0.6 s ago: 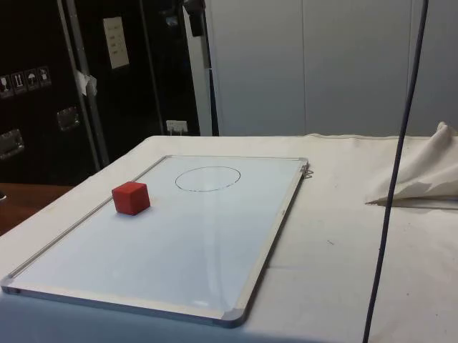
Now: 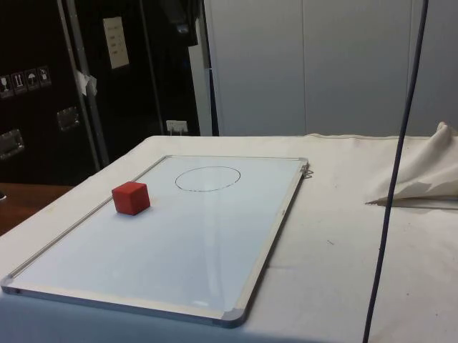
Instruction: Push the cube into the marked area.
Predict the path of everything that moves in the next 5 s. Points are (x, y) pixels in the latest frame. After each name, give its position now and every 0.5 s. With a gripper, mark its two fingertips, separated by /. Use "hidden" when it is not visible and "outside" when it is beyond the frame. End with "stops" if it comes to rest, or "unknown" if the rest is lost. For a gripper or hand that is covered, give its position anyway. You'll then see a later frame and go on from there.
red cube: (131, 198) (131, 198) (131, 198) (131, 198) (131, 198) (131, 198) (131, 198) (131, 198) (131, 198) (145, 192) (158, 186)
black robot gripper: (190, 45)/(193, 44) (166, 62)/(168, 61) (141, 80)/(144, 78) (114, 101)/(117, 99) (84, 129)/(87, 127) (87, 159)/(90, 156) (89, 188)/(92, 186) (99, 208)/(102, 206) (112, 203)/(115, 201) (126, 196)/(129, 194) (139, 190)/(142, 188)

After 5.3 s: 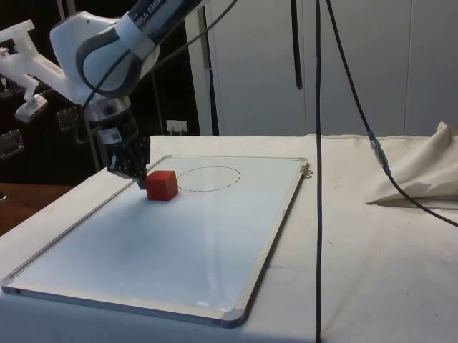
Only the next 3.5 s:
red cube: (162, 185) (166, 185) (180, 180) (194, 176) (203, 173) stops
black robot gripper: (143, 189)/(146, 186) (147, 199)/(150, 197) (164, 192)/(167, 190) (179, 186)/(182, 184) (188, 180)/(191, 177) (183, 175)/(186, 173) (166, 174)/(169, 171) (155, 174)/(157, 171)

